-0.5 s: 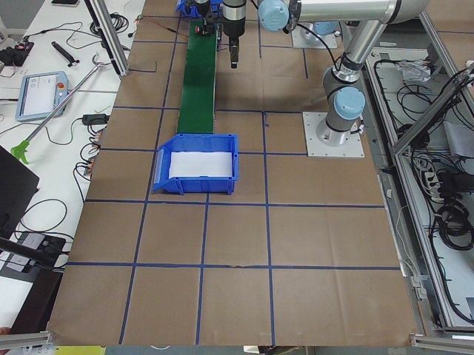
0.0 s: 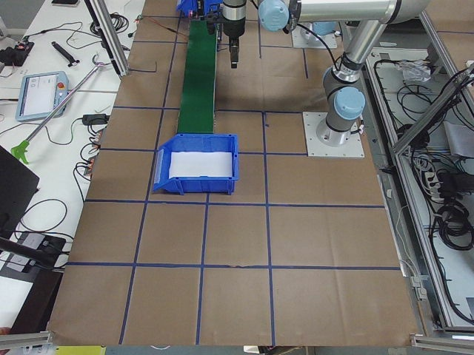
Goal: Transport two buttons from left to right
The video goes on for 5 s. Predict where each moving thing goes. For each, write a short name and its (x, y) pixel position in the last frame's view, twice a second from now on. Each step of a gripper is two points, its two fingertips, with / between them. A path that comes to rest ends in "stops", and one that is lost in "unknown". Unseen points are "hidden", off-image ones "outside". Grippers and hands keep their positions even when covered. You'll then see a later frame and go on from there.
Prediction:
robot's right gripper: (203, 19)/(204, 14) outside outside outside outside outside (204, 2)/outside (201, 1)/outside outside outside outside

